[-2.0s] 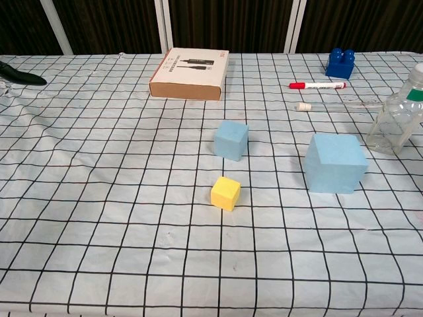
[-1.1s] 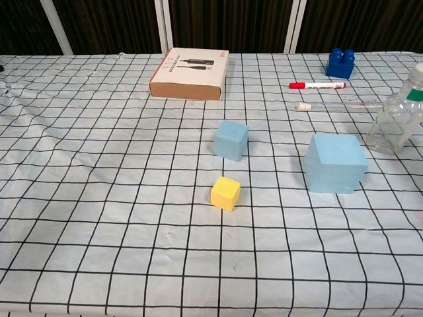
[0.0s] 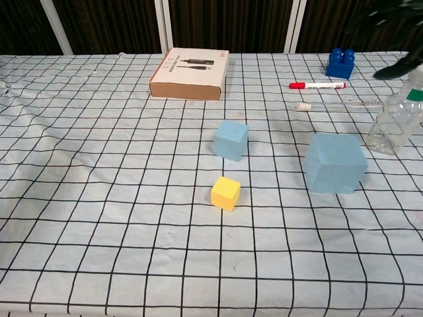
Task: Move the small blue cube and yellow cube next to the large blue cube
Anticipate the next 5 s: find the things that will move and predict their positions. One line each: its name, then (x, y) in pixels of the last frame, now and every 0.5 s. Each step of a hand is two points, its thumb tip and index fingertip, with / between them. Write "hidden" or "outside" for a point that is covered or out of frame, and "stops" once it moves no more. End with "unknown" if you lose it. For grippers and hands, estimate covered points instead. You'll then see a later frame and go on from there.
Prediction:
small blue cube: (231, 140) (231, 140) (231, 140) (231, 140) (231, 141) (229, 140) (226, 137) (237, 123) (261, 137) (276, 151) (282, 159)
right robot hand: (375, 76)/(346, 31) (291, 119)/(276, 73) (252, 136)/(246, 90) (233, 145)/(231, 98) (224, 144)/(224, 97) (221, 144)/(220, 100) (218, 143)/(218, 102) (232, 130)/(224, 88) (257, 146)/(238, 100) (273, 162)/(249, 114) (279, 169)/(256, 123)

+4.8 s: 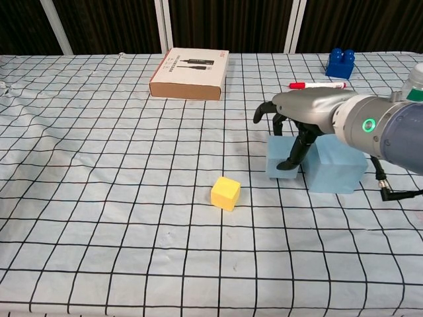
small blue cube: (282, 157) (282, 162) (288, 163) (291, 164) (293, 165) stops
right robot hand: (279, 167)/(256, 122) (280, 171)/(256, 126) (287, 173)/(260, 129) (290, 174)/(263, 129) (293, 175)/(265, 131) (294, 176)/(267, 134) (294, 176)/(267, 137) (295, 178)/(265, 136) (291, 176)/(262, 130) (279, 172)/(249, 121) (248, 183)/(222, 125)

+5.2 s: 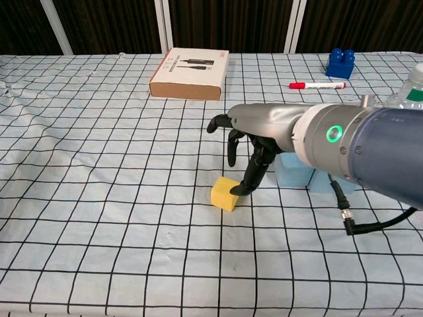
yellow cube: (225, 193) (225, 193) (226, 193) (227, 192) (228, 192) (227, 193) (226, 191) (230, 177) (241, 153) (246, 154) (257, 161)
right robot hand: (232, 192)/(210, 131) (219, 198)/(201, 139) (218, 202)/(201, 143) (222, 201)/(205, 142) (226, 203)/(208, 145) (223, 206)/(205, 149) (221, 202)/(204, 151) (225, 187)/(206, 140) (237, 163)/(214, 119) (244, 163)/(217, 121) (256, 171)/(227, 129)

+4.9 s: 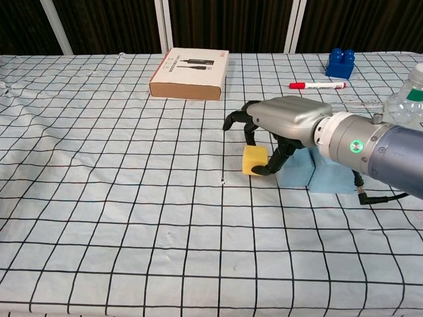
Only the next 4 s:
yellow cube: (255, 160) (265, 163) (270, 165) (273, 167) stops
right robot hand: (254, 170)/(225, 129) (264, 172)/(234, 132) (269, 175)/(240, 135) (273, 177)/(243, 137) (273, 177)/(243, 138) (270, 176)/(239, 135) (268, 176)/(236, 133) outside outside

